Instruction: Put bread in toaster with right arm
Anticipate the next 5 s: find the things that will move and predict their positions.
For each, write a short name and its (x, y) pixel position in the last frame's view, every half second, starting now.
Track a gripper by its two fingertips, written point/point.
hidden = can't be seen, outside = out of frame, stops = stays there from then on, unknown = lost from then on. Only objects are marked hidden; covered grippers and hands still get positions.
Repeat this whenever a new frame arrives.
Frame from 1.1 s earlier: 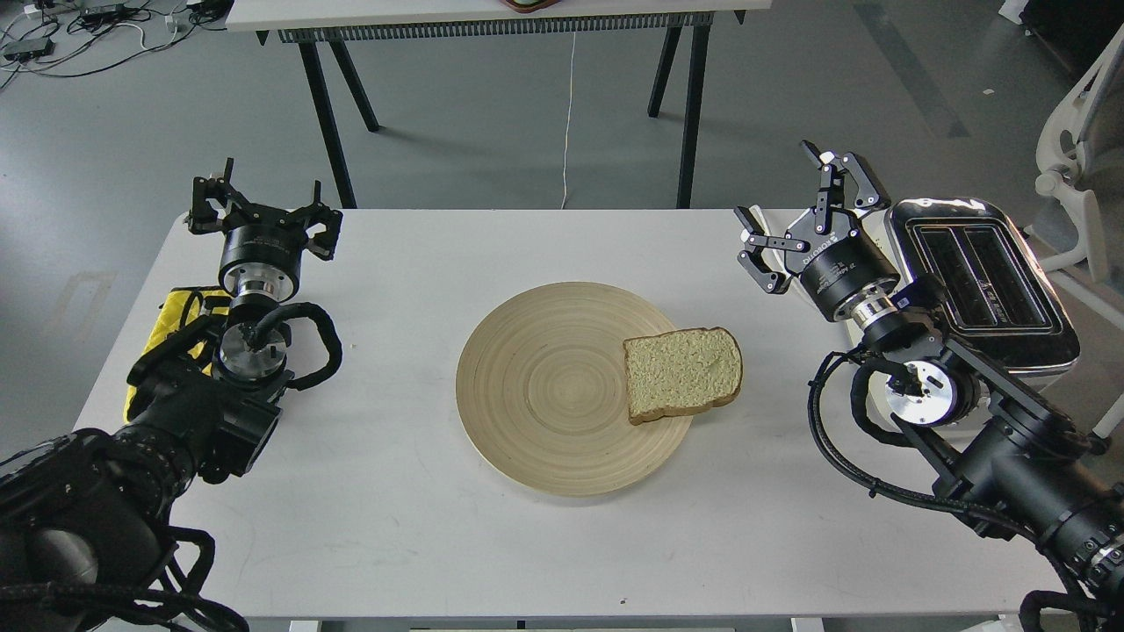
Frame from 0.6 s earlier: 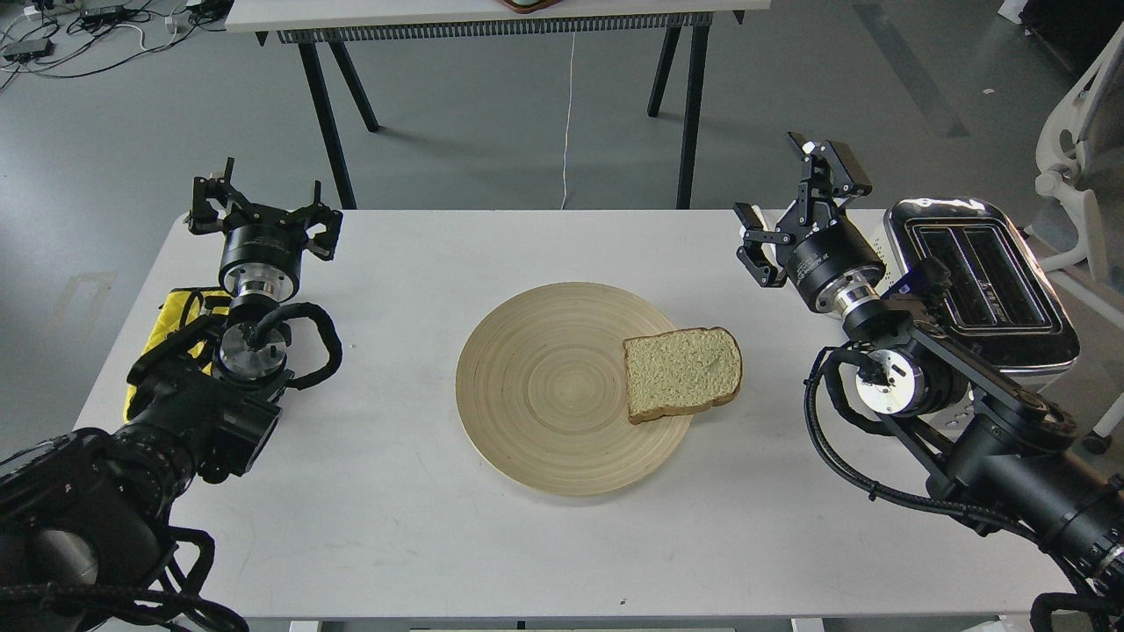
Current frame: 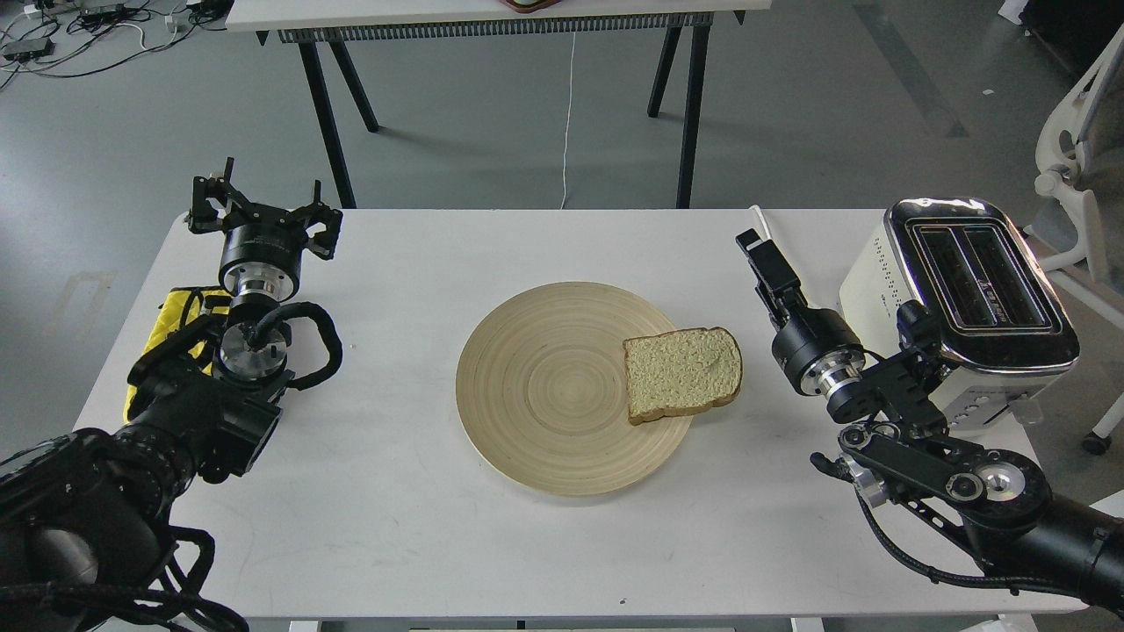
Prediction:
slice of bread: (681, 374) (681, 374) (683, 372) (690, 360) (806, 250) (1002, 180) (1070, 227) (1037, 235) (1013, 245) stops
robot's right gripper: (749, 250)/(768, 294) (753, 320)/(775, 362) (721, 356)/(733, 376) (733, 357)/(734, 359) (826, 232)/(826, 234) outside outside (1100, 202)/(1103, 204) (1071, 220)/(1074, 221) (1062, 224)/(1066, 225) (1061, 222)/(1069, 226)

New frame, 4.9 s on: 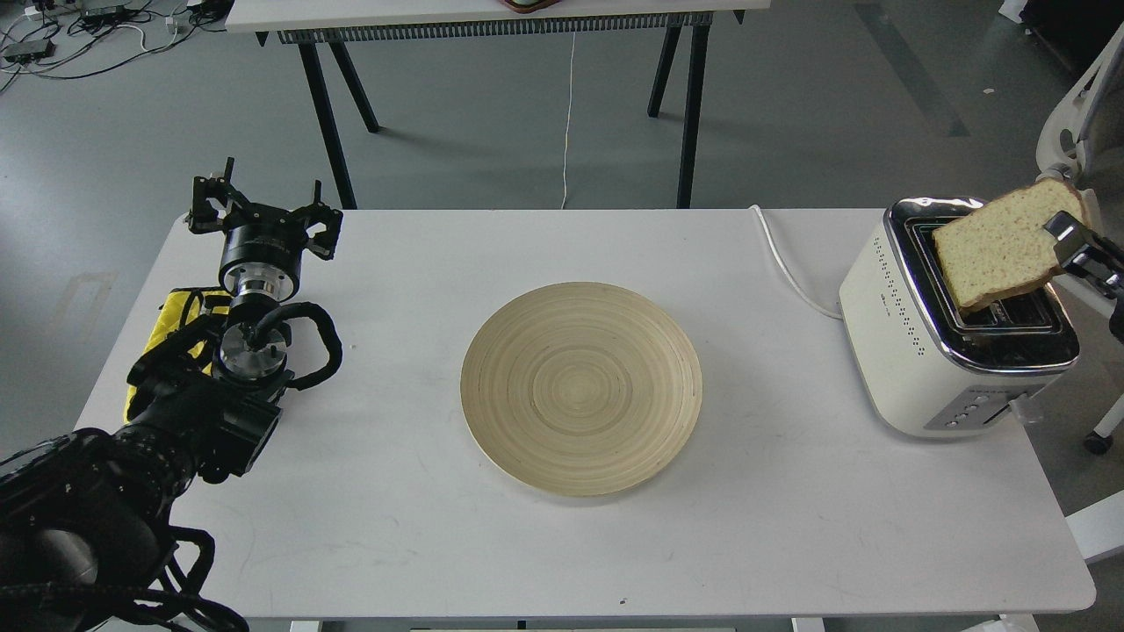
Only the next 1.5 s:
robot's right gripper: (1063, 220)/(1070, 223) (1003, 228)/(1037, 244) (984, 129)/(1016, 173) (781, 83)/(746, 156)

